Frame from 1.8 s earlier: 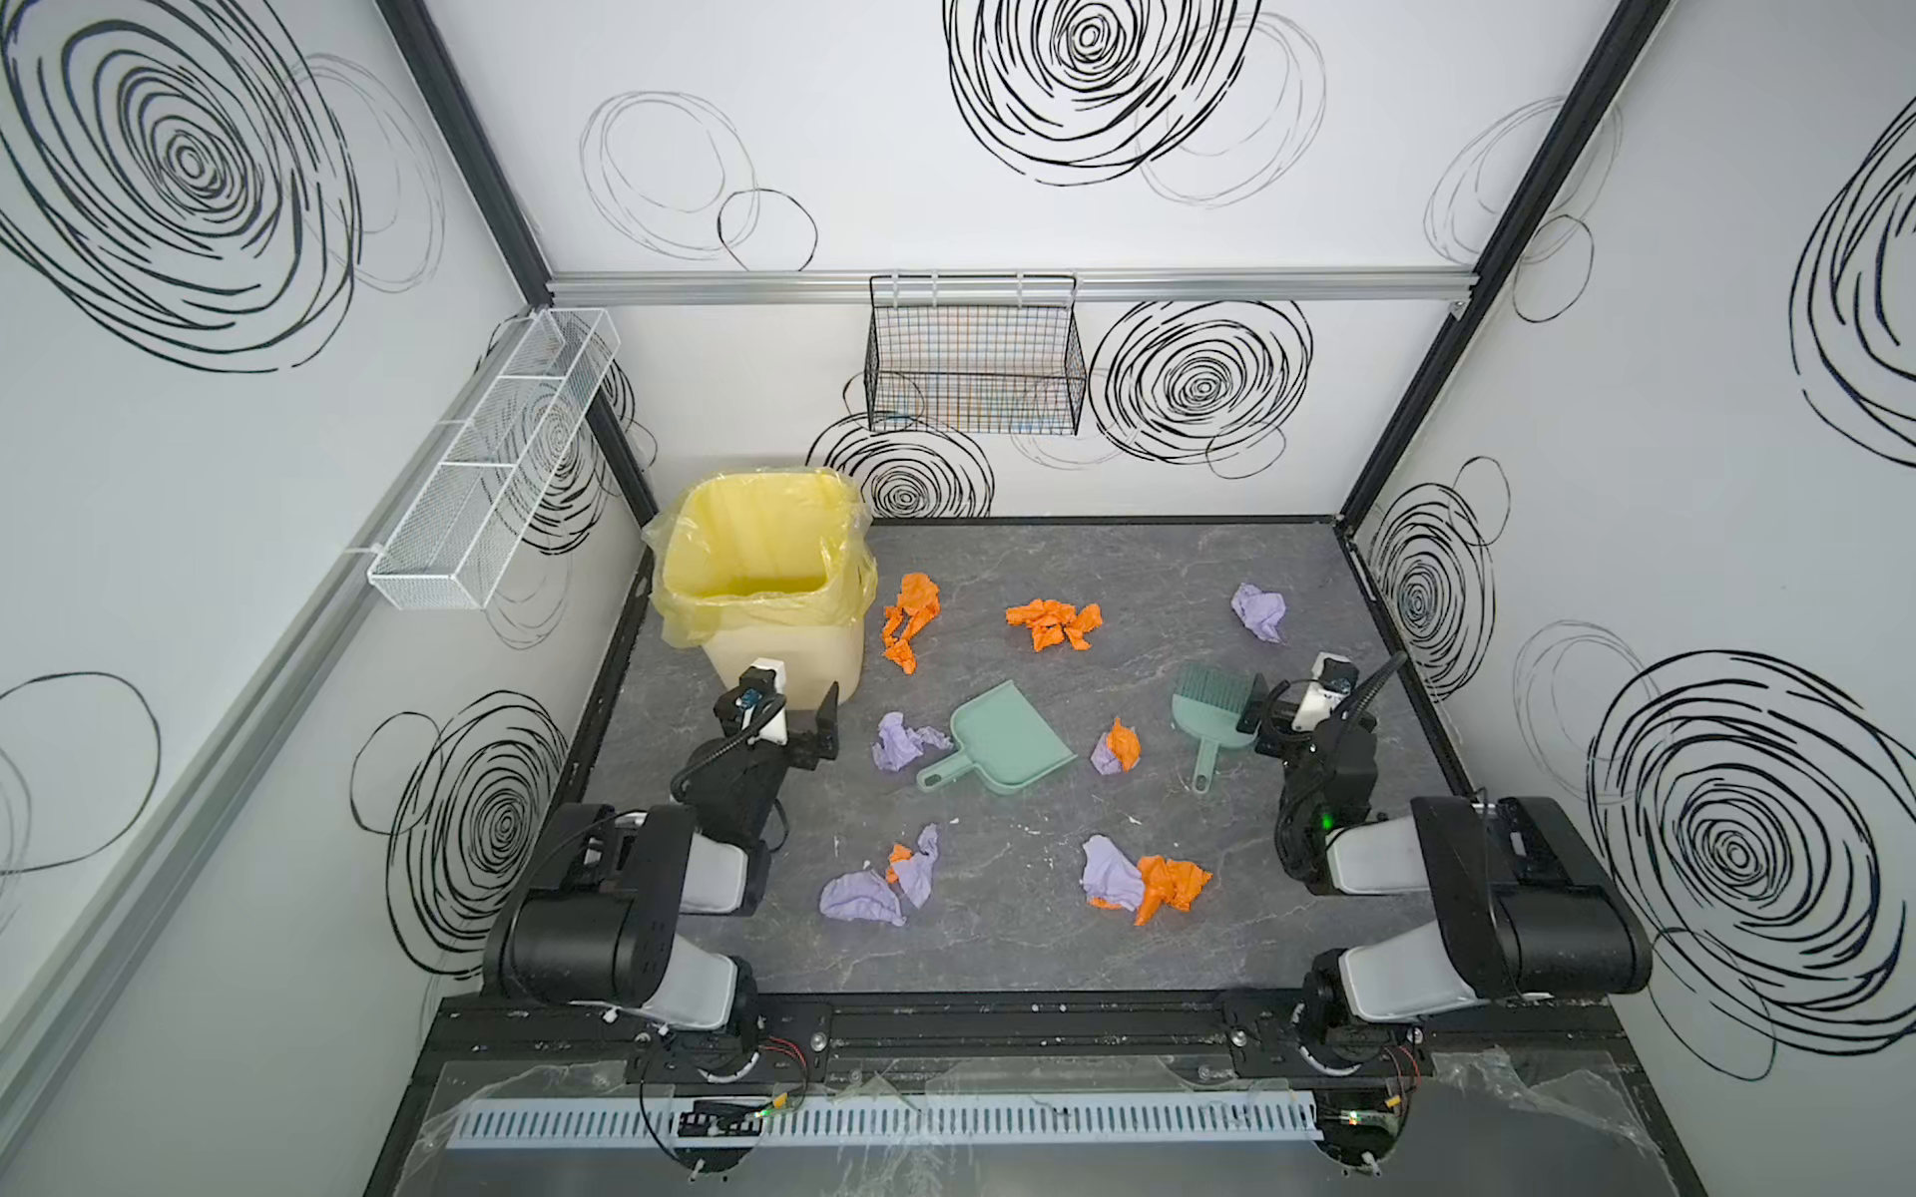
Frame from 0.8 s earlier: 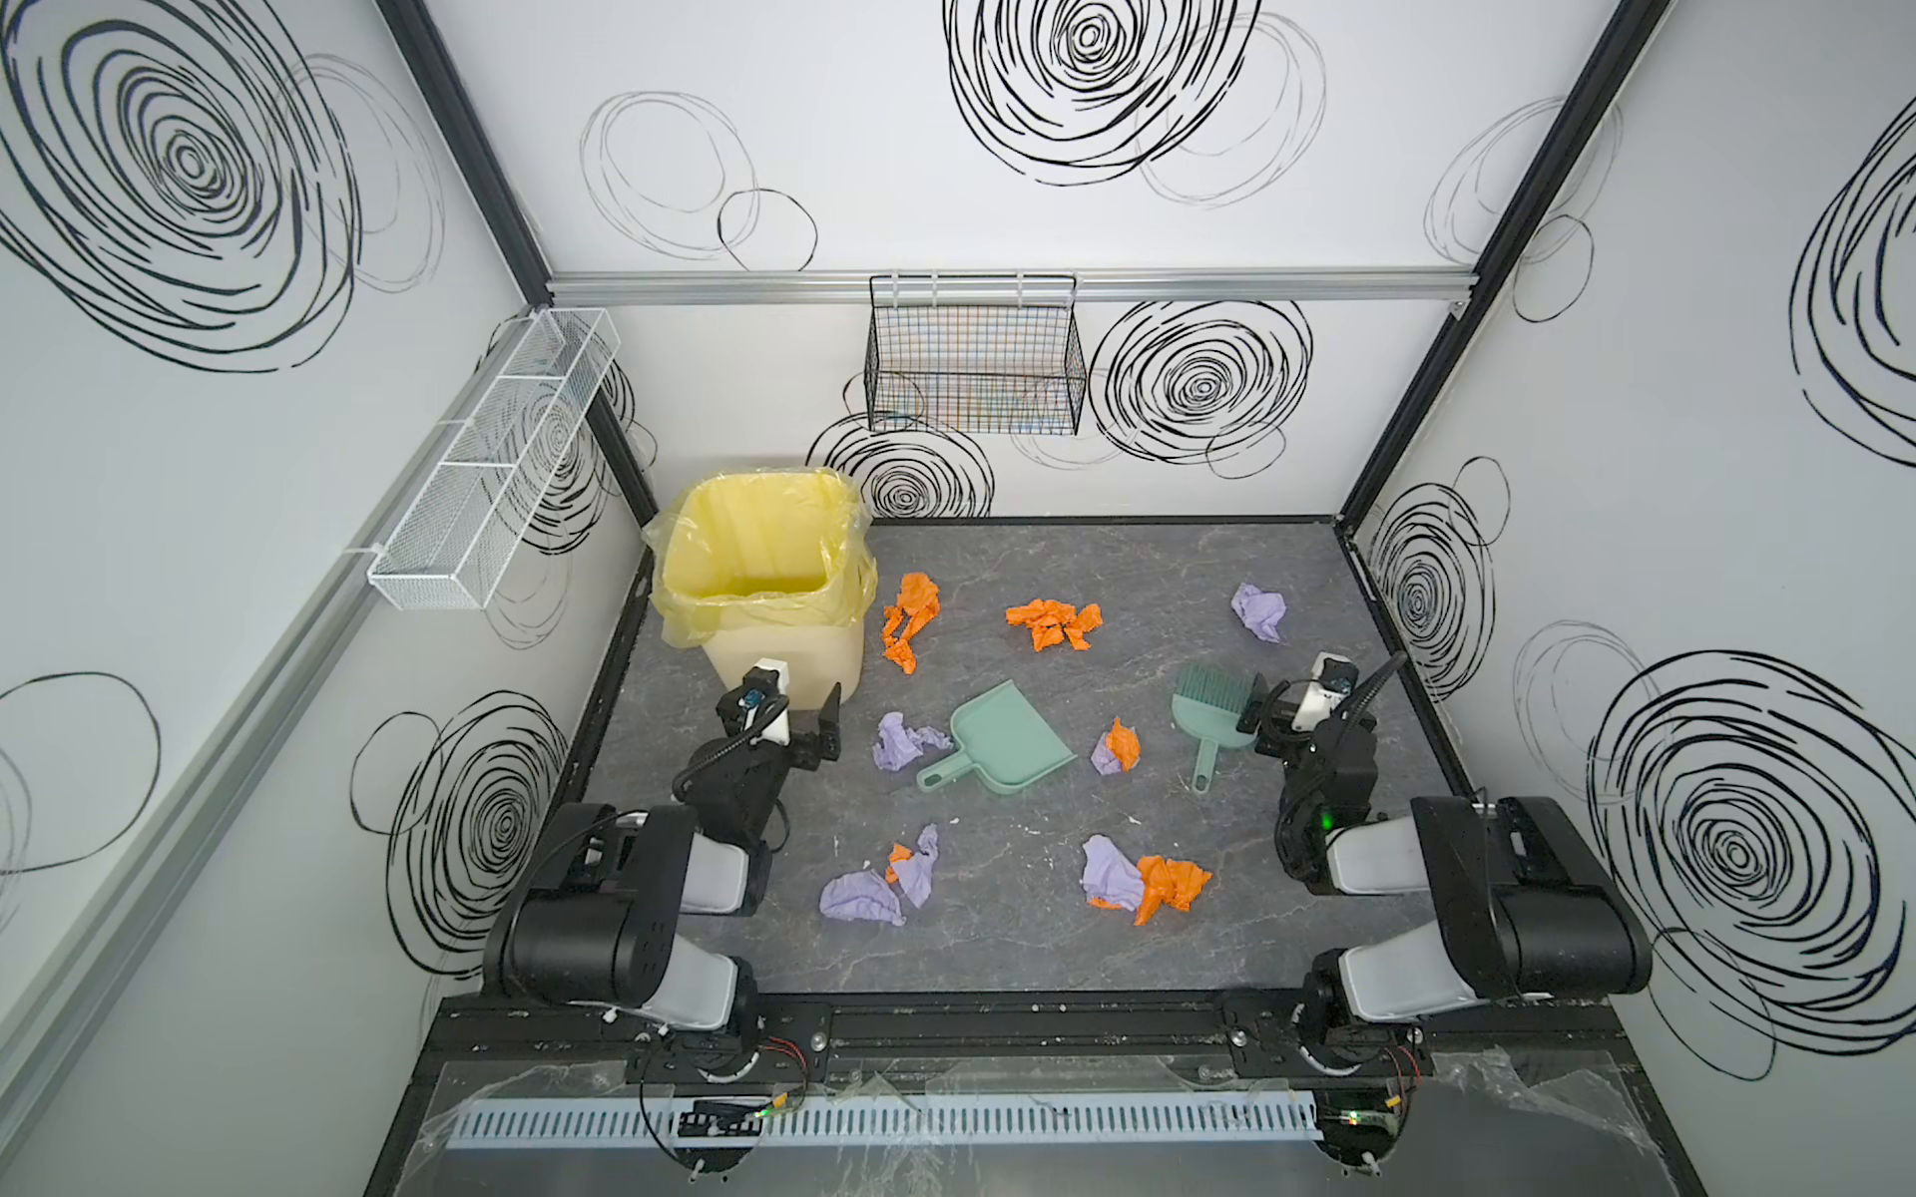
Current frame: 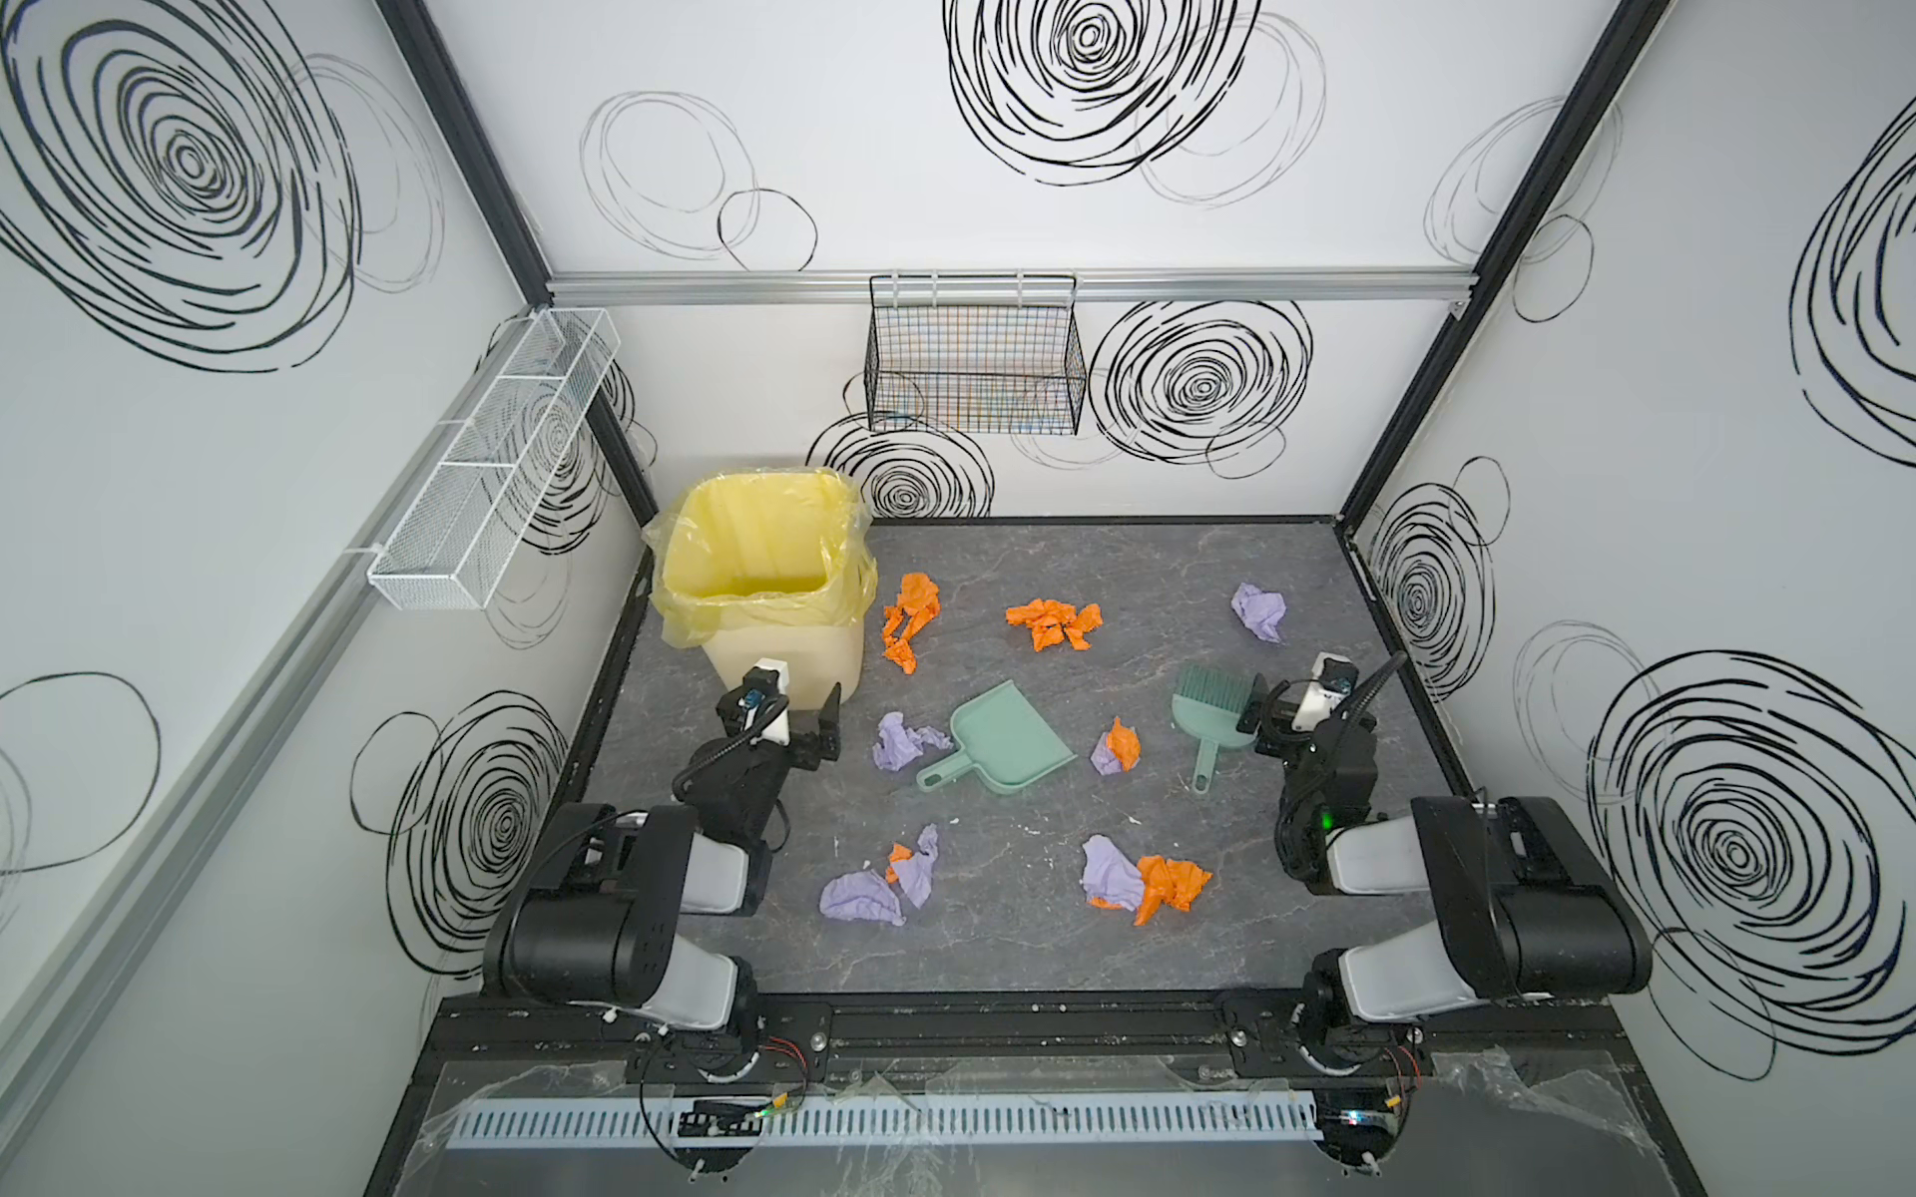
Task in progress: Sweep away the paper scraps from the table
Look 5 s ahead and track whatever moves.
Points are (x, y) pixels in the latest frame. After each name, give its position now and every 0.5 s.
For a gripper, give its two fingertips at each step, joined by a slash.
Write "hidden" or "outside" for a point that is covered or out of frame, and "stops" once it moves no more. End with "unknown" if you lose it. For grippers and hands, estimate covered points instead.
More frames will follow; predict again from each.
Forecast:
green hand brush: (1212, 715) (1212, 715) (1212, 715) (1212, 715) (1212, 715) (1212, 715) (1212, 715) (1212, 715) (1212, 715) (1193, 701) (1169, 683)
robot's left gripper: (766, 674)/(837, 686) (766, 674)/(837, 686) (766, 674)/(837, 686) (767, 674)/(837, 686) (767, 674)/(837, 686) (767, 674)/(837, 686) (767, 674)/(837, 686) (767, 674)/(837, 686) (768, 674)/(838, 686) (766, 676)/(837, 692) (821, 606)/(881, 655)
robot's right gripper: (1261, 677)/(1337, 692) (1261, 676)/(1337, 691) (1262, 676)/(1338, 692) (1274, 669)/(1353, 688) (1296, 634)/(1366, 675) (1211, 731)/(1285, 762) (1188, 746)/(1251, 771) (1188, 756)/(1236, 771) (1201, 754)/(1214, 759) (1205, 753)/(1218, 757) (1178, 741)/(1192, 742)

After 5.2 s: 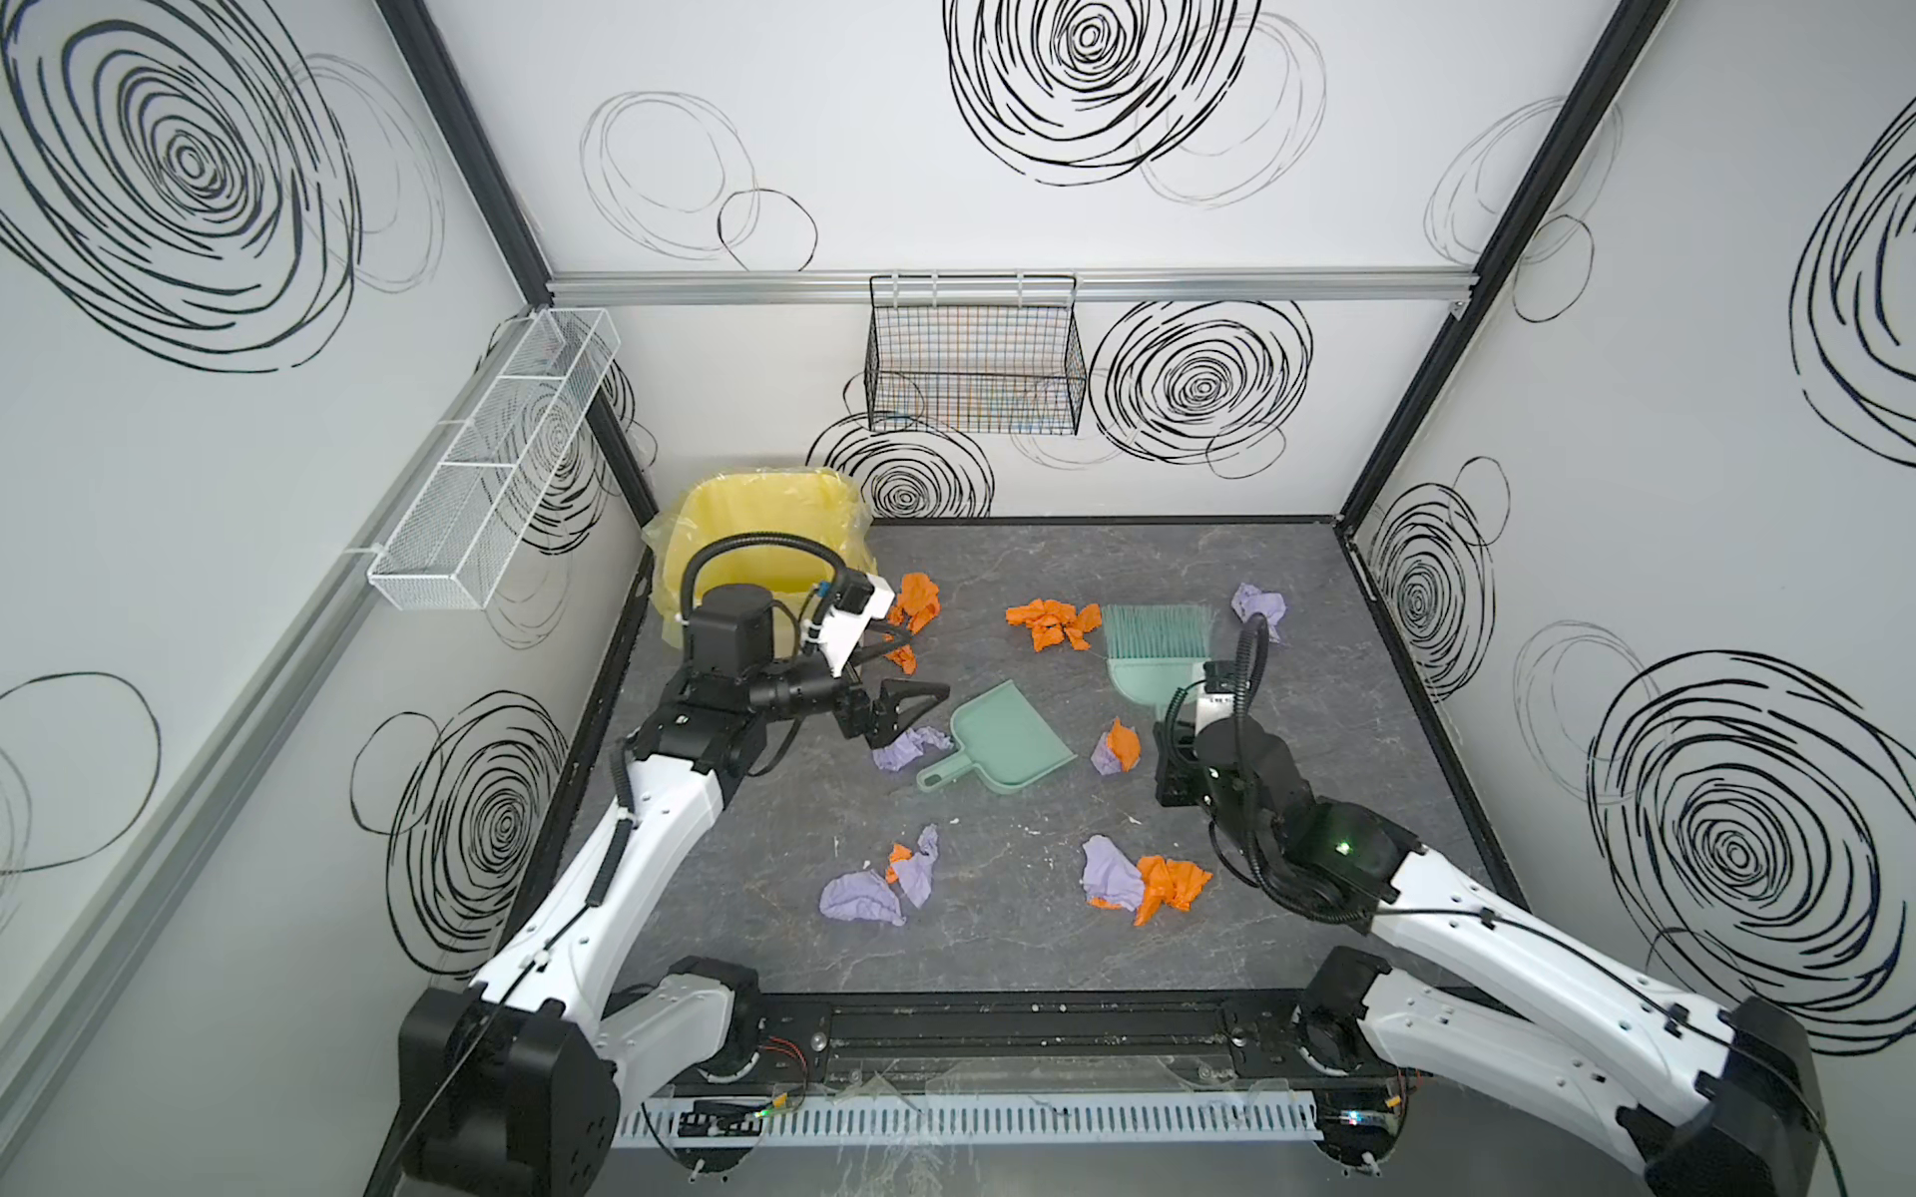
green hand brush: (1159, 661) (1165, 664) (1132, 664) (1102, 673) (1073, 681) (1066, 680) (1063, 677) (1039, 658) (1006, 624) (999, 614) (986, 606)
robot's left gripper: (910, 636)/(946, 689) (1012, 705)/(1035, 739) (1046, 724)/(1071, 751) (1040, 703)/(1067, 727) (1041, 685)/(1059, 698) (1042, 686)/(1054, 696) (1037, 680)/(1041, 683) (1008, 661)/(1011, 663) (977, 632)/(978, 635) (969, 630)/(970, 633) (960, 625)/(960, 628)
robot's right gripper: (1162, 725)/(1177, 725) (1161, 734)/(1175, 734) (1127, 735)/(1141, 734) (1085, 753)/(1100, 751) (1071, 756)/(1086, 753) (1068, 748)/(1083, 746) (1061, 747)/(1075, 745) (1047, 747)/(1086, 741) (1069, 737)/(1089, 727) (1046, 723)/(1057, 708) (1008, 701)/(1016, 689)

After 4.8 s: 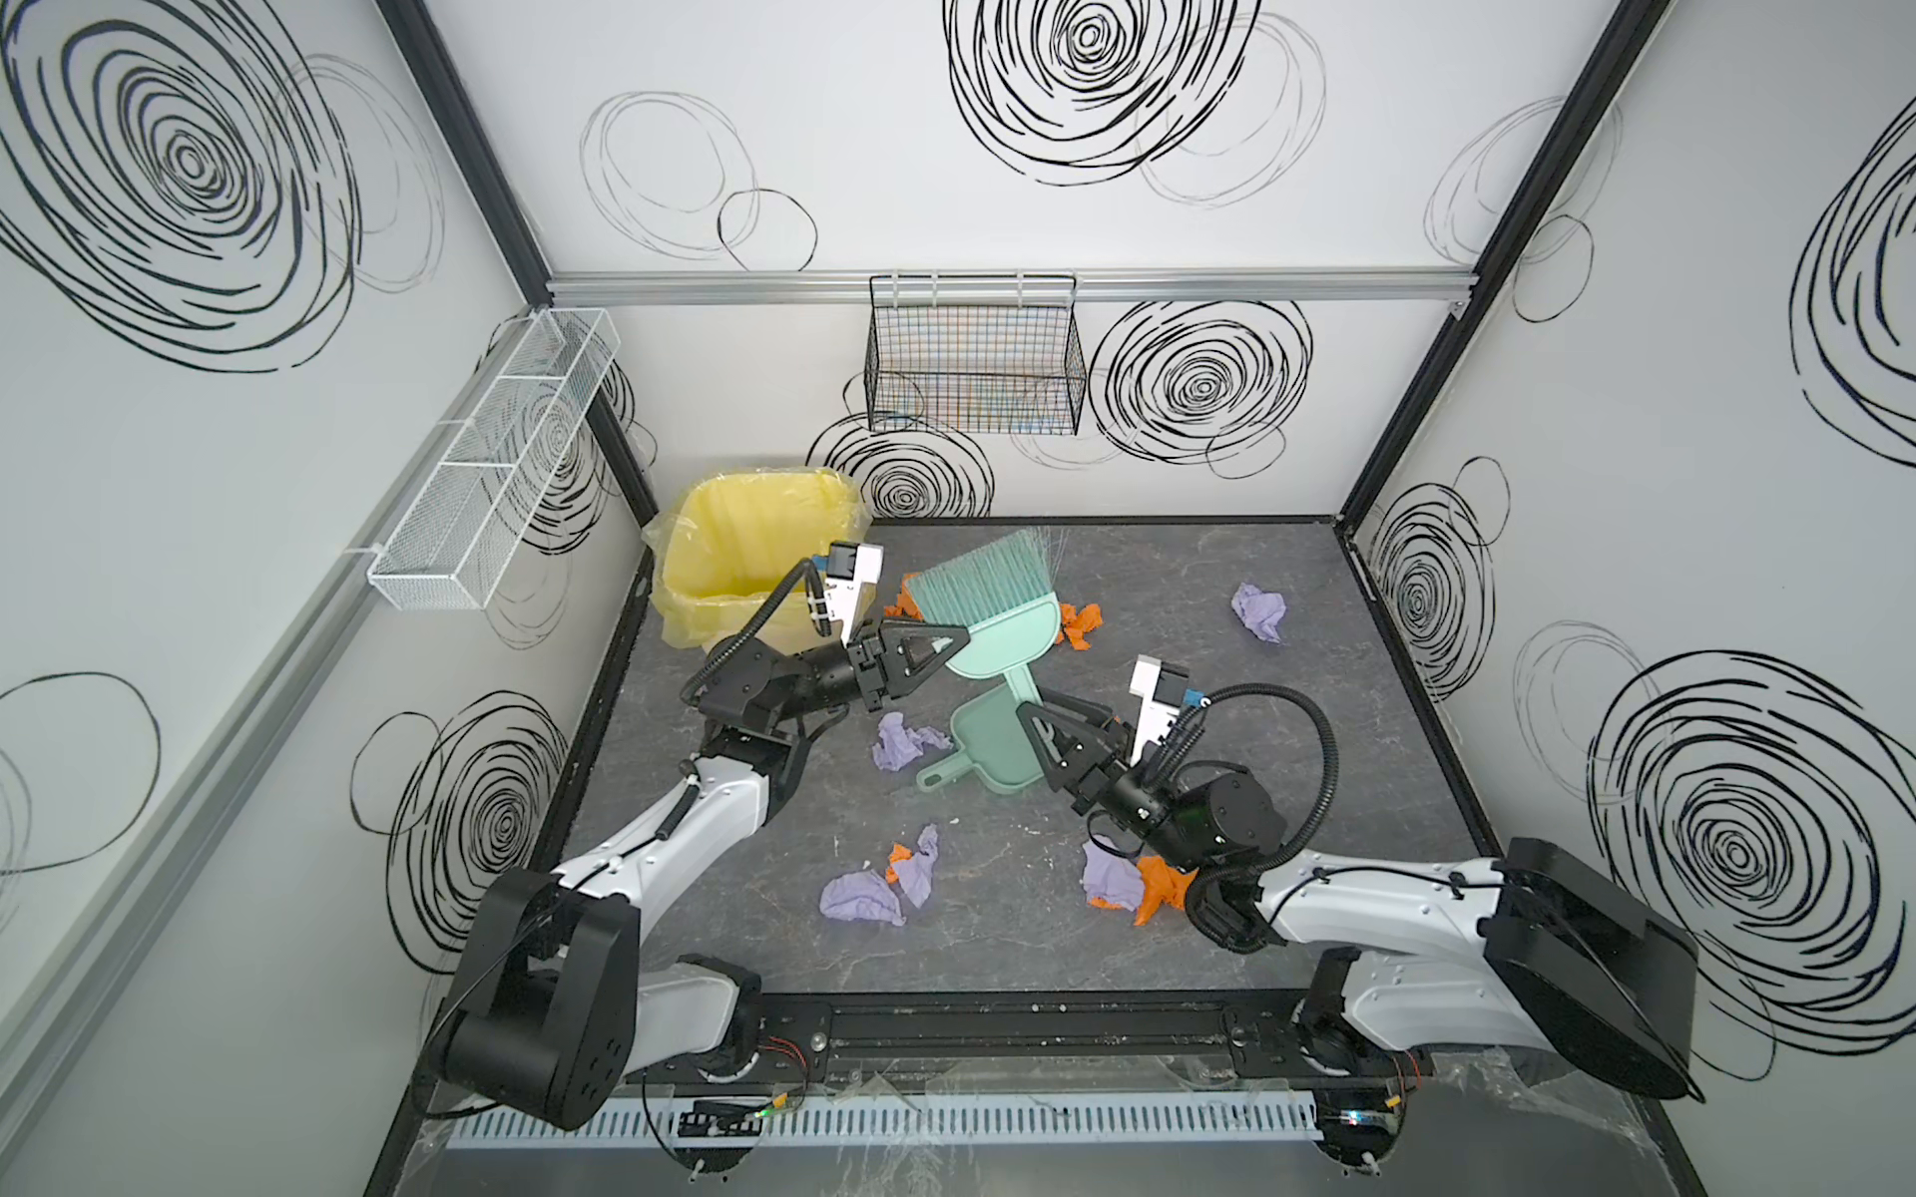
green hand brush: (994, 610) (976, 601) (967, 598) (964, 596) (964, 594) (964, 593) (1060, 601) (1163, 622) (1200, 658) (1186, 670) (1183, 673)
robot's left gripper: (965, 627)/(965, 630) (951, 620)/(952, 623) (942, 618)/(942, 620) (938, 618)/(939, 619) (935, 616)/(935, 618) (934, 616)/(934, 621) (934, 617)/(936, 634) (912, 662)/(952, 714) (920, 750)/(941, 814) (927, 758)/(945, 812) (934, 753)/(951, 800)
robot's right gripper: (1021, 706)/(1031, 692) (1009, 693)/(1014, 683) (998, 682)/(1003, 671) (987, 672)/(991, 665) (994, 664)/(996, 660) (998, 660)/(999, 658) (1057, 655)/(1059, 654) (1189, 696)/(1191, 696) (1212, 722)/(1214, 722) (1200, 731)/(1202, 731) (1196, 730)/(1198, 731)

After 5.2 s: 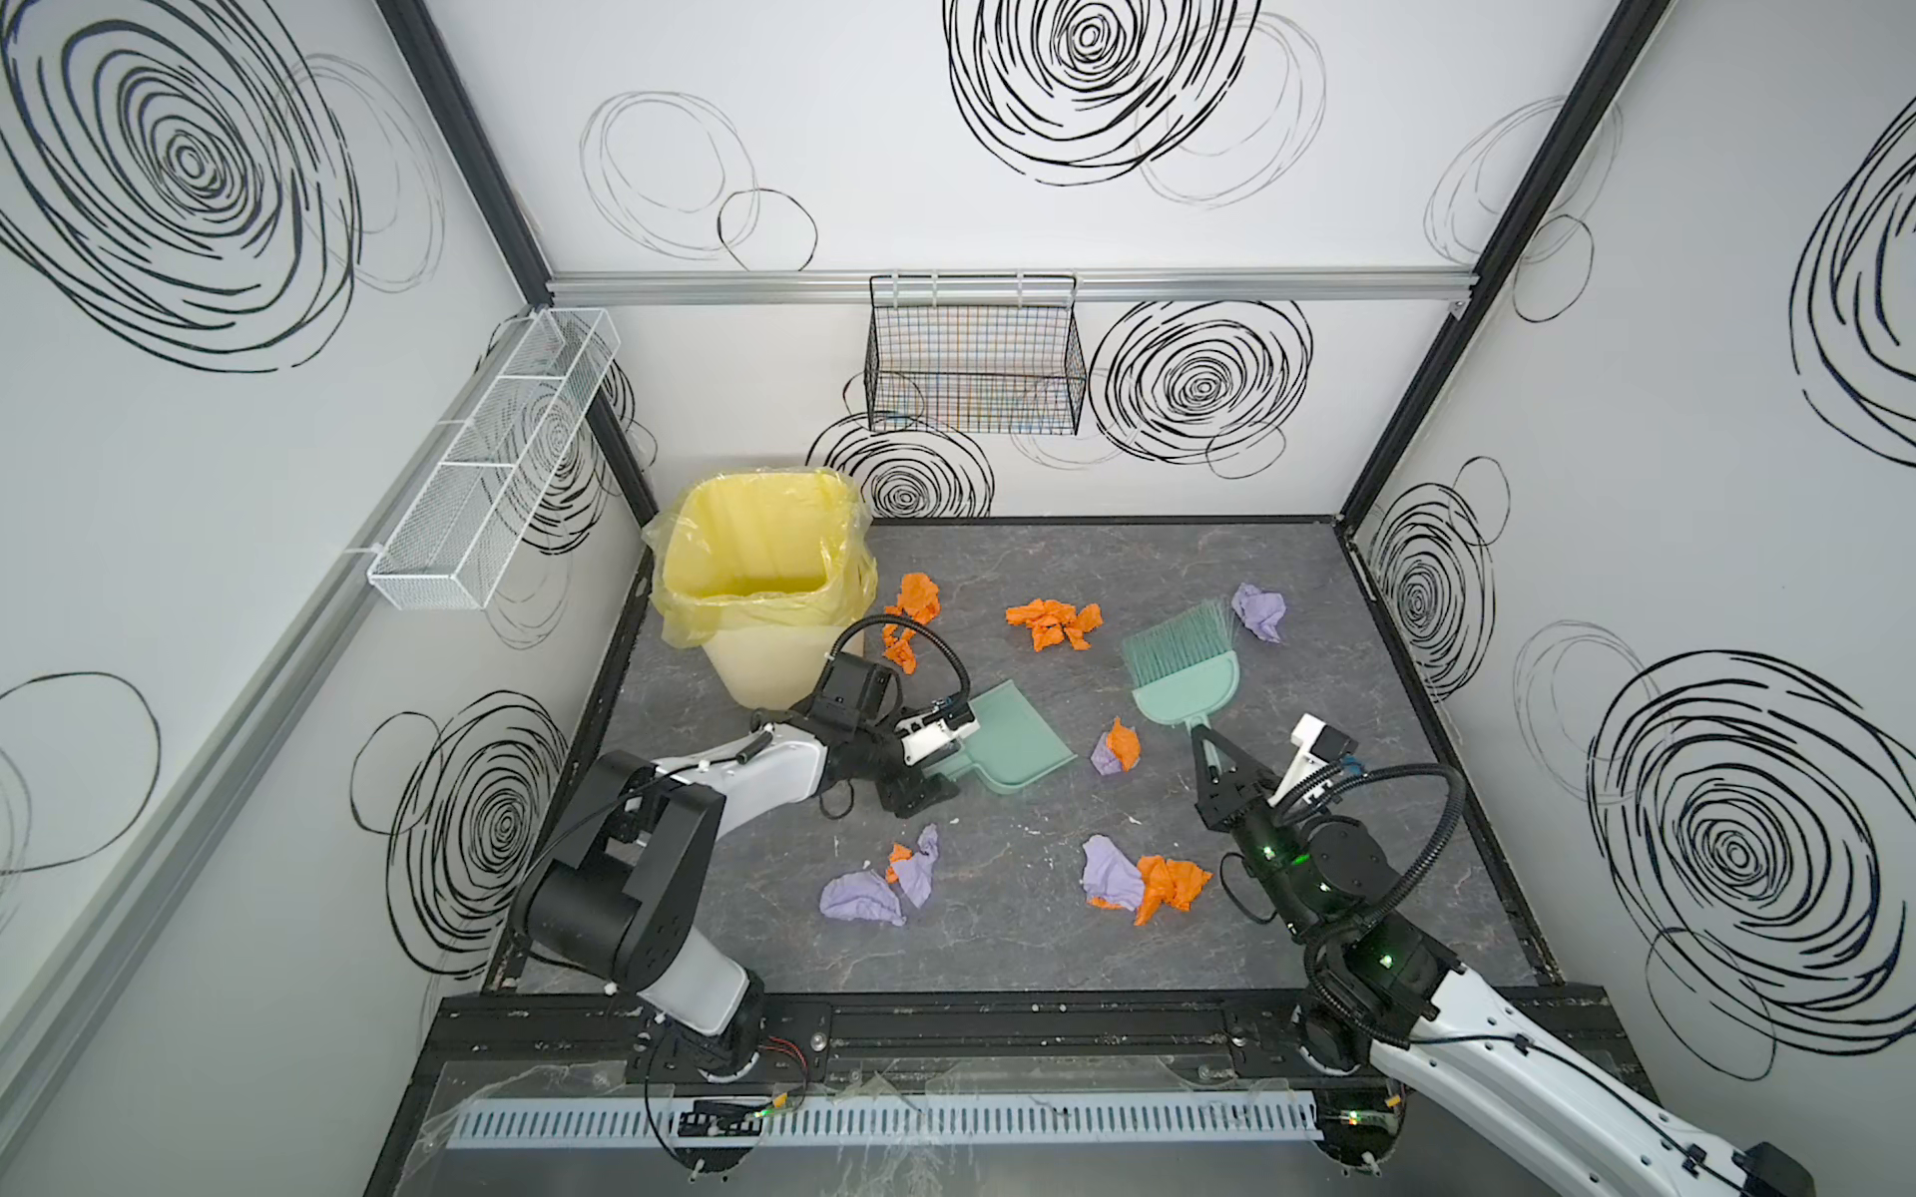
green hand brush: (1183, 673) (1182, 677) (1180, 681) (1182, 683) (1178, 685) (1180, 691) (1141, 675) (1038, 620) (948, 581) (927, 600) (974, 644)
green dustpan: (1003, 739) (1003, 739) (1003, 739) (1003, 740) (1005, 744) (1012, 733) (988, 713) (913, 693) (883, 685) stops
long orange paper scrap: (910, 616) (910, 616) (910, 616) (910, 616) (910, 616) (910, 616) (910, 616) (910, 616) (910, 616) hidden (964, 673)
robot's left gripper: (938, 746)/(956, 793) (947, 739)/(966, 788) (944, 747)/(963, 792) (945, 745)/(964, 787) (948, 751)/(961, 779) (955, 756)/(962, 773) (902, 709)/(911, 727) (820, 714)/(833, 732) (813, 727)/(826, 743) stops
robot's right gripper: (1197, 729)/(1200, 730) (1196, 734)/(1199, 735) (1196, 736)/(1198, 737) (1197, 738)/(1200, 739) (1193, 740)/(1195, 741) (1197, 743)/(1200, 744) (1194, 752)/(1197, 753) (1093, 679)/(1096, 680) (955, 586)/(957, 588) (940, 606)/(942, 608) (992, 652)/(994, 654)

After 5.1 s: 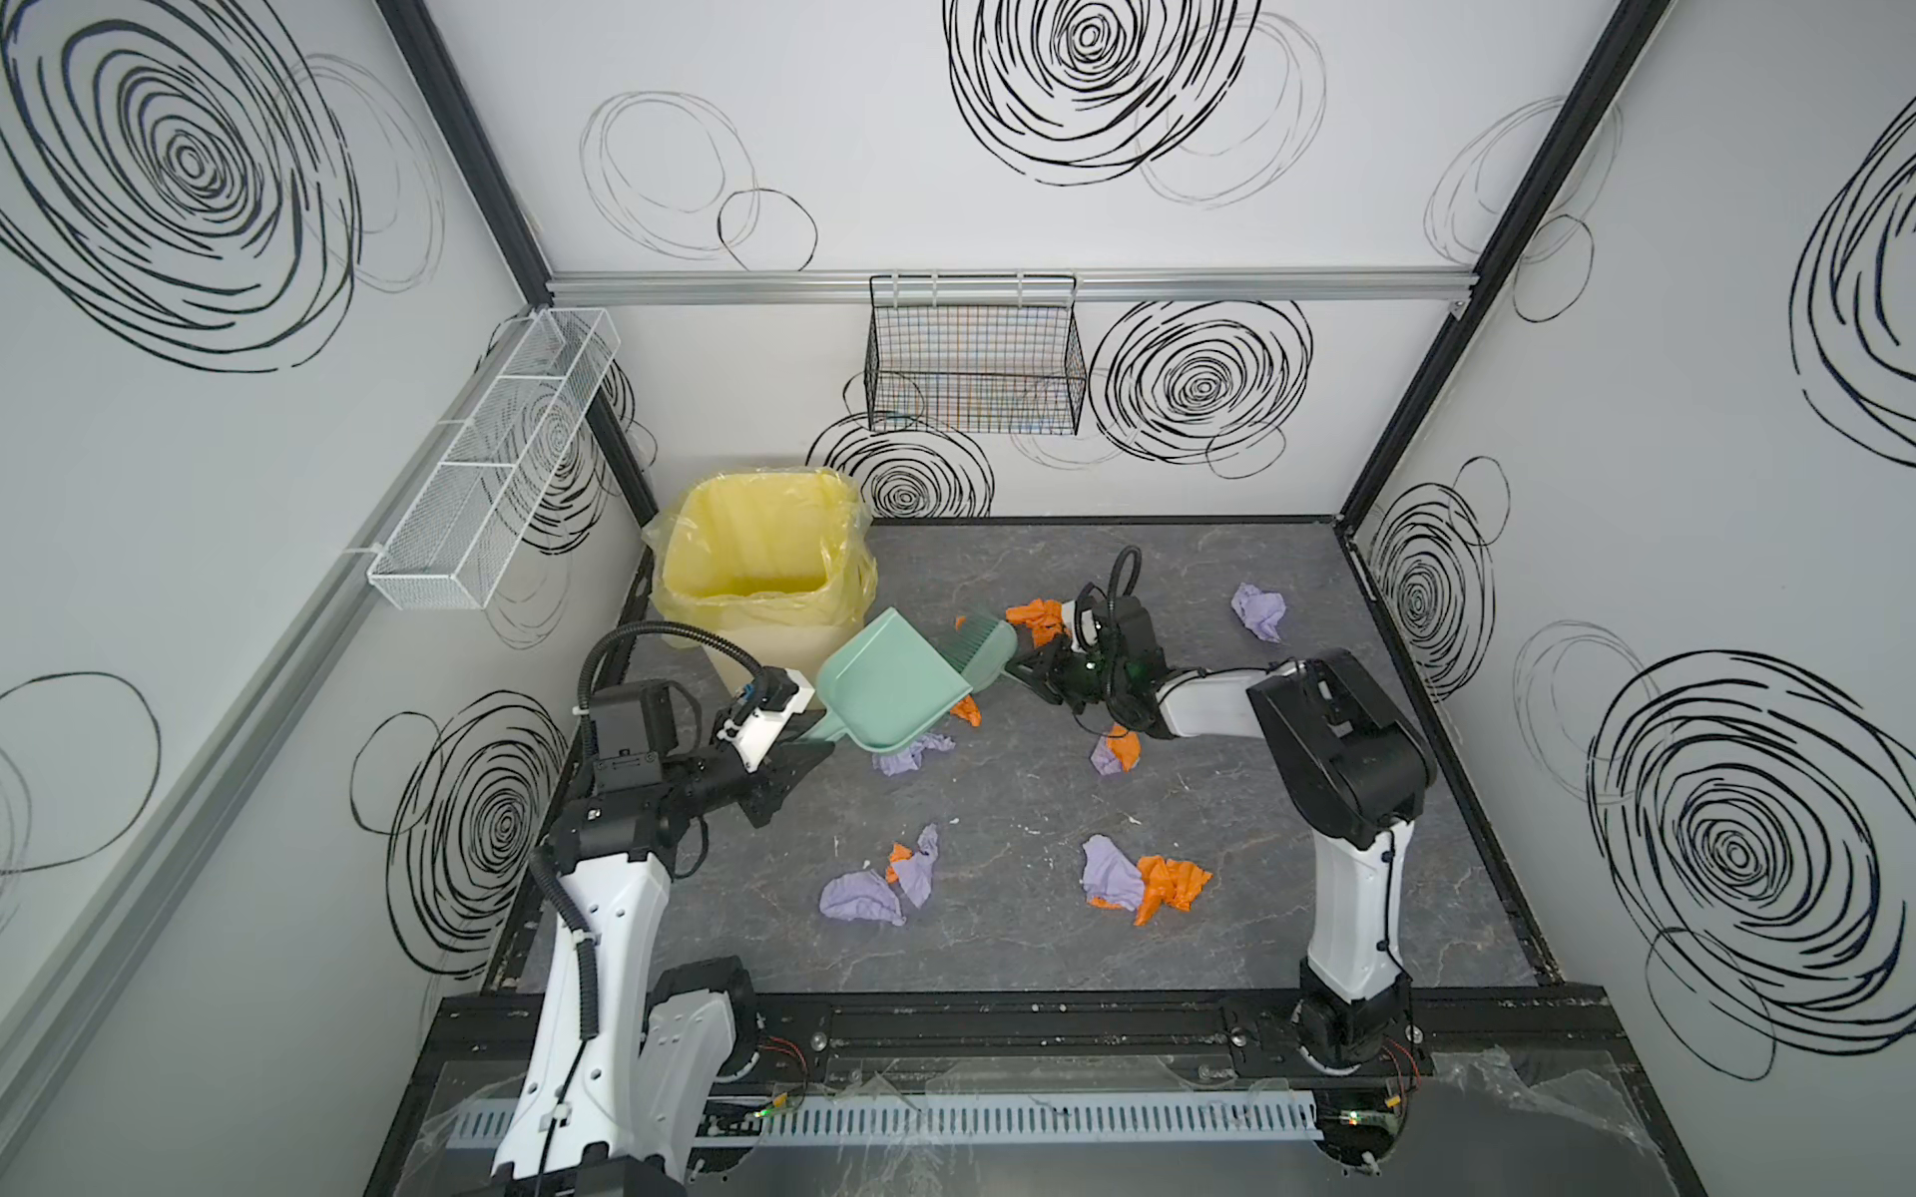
green hand brush: (985, 652) (1066, 679) (996, 682) (922, 706) (937, 754) (1015, 723) (1013, 732) (922, 810) (901, 851) (929, 852) (1018, 781)
long orange paper scrap: (964, 673) (1060, 727) (1057, 720) (1057, 718) (1057, 718) (1067, 719) (1085, 717) stops
purple paper scrap: (910, 748) (910, 748) (910, 748) (910, 748) (950, 766) (1034, 756) (1084, 748) hidden hidden hidden (1063, 724)
purple paper scrap: (862, 898) (862, 898) (862, 898) (862, 898) (862, 898) (862, 898) (862, 898) (862, 898) (865, 896) (875, 890) (970, 802)
robot's right gripper: (1009, 665)/(1011, 667) (1091, 696)/(1094, 698) (1037, 703)/(1039, 705) (940, 712)/(943, 713) (960, 762)/(963, 763) (1068, 724)/(1072, 725) (1056, 738)/(1058, 738) (957, 817)/(960, 818) (941, 852)/(943, 852) (968, 858)/(971, 858) (1057, 786)/(1060, 786)

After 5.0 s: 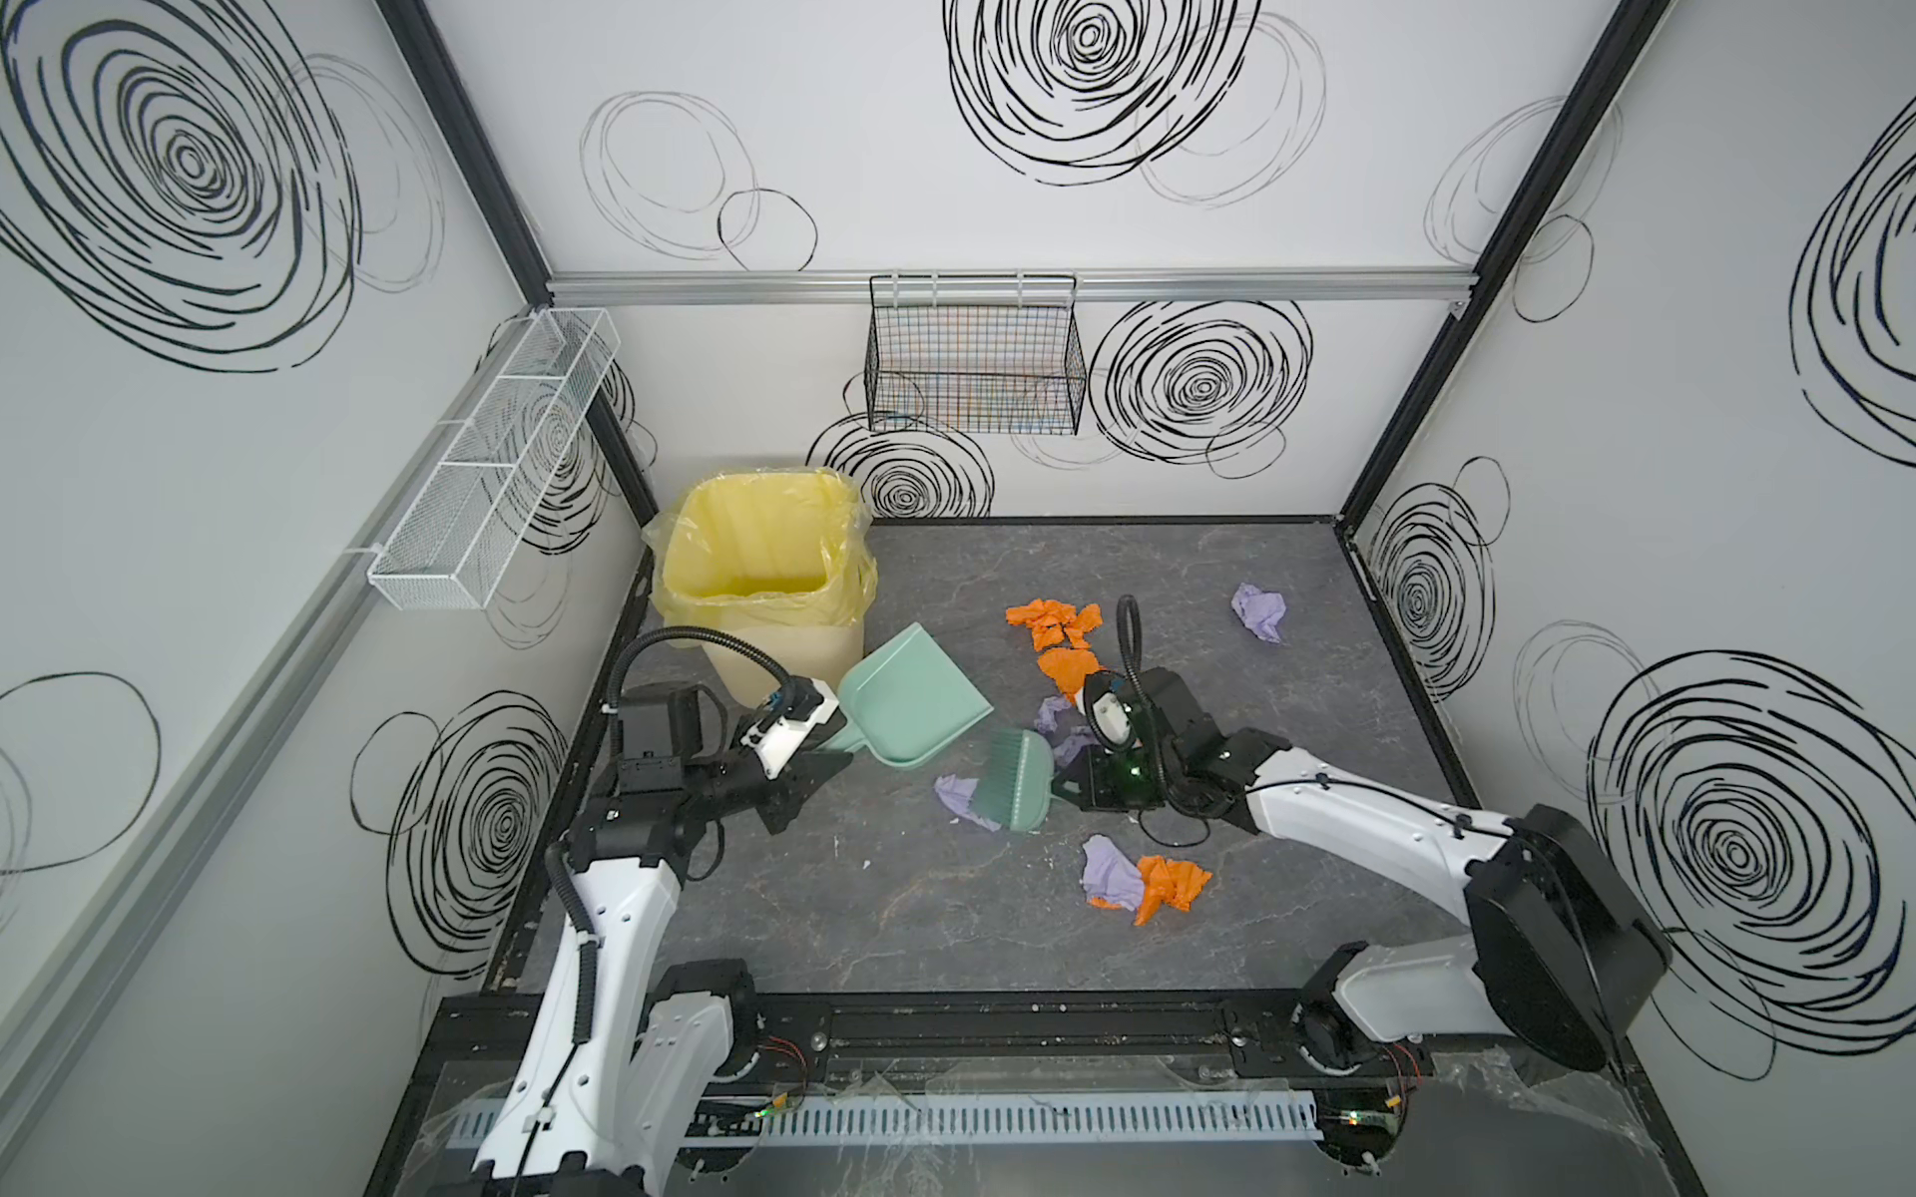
green hand brush: (1018, 781) (1069, 736) (1132, 782) (1182, 854) (1216, 851) (1236, 803) (1253, 839) (1215, 865) (1190, 855) (1197, 853) (1188, 895)
green dustpan: (907, 700) (913, 703) (920, 707) (928, 715) stops
purple paper scrap: (1063, 724) (1102, 730) stops
purple paper scrap: (970, 802) (1030, 760) stops
orange paper scrap: (1170, 886) (1170, 886) (1170, 886) (1170, 886) (1170, 886) (1172, 887) (1174, 894) (1160, 904) (1141, 905) (1144, 898) (1132, 886)
robot's right gripper: (1057, 786)/(1060, 786) (1104, 751)/(1107, 751) (1179, 818)/(1182, 818) (1230, 888)/(1233, 889) (1263, 884)/(1267, 885) (1261, 829)/(1266, 830) (1279, 850)/(1285, 850) (1235, 885)/(1241, 886) (1212, 848)/(1218, 849) (1230, 868)/(1235, 869) (1214, 905)/(1219, 906)

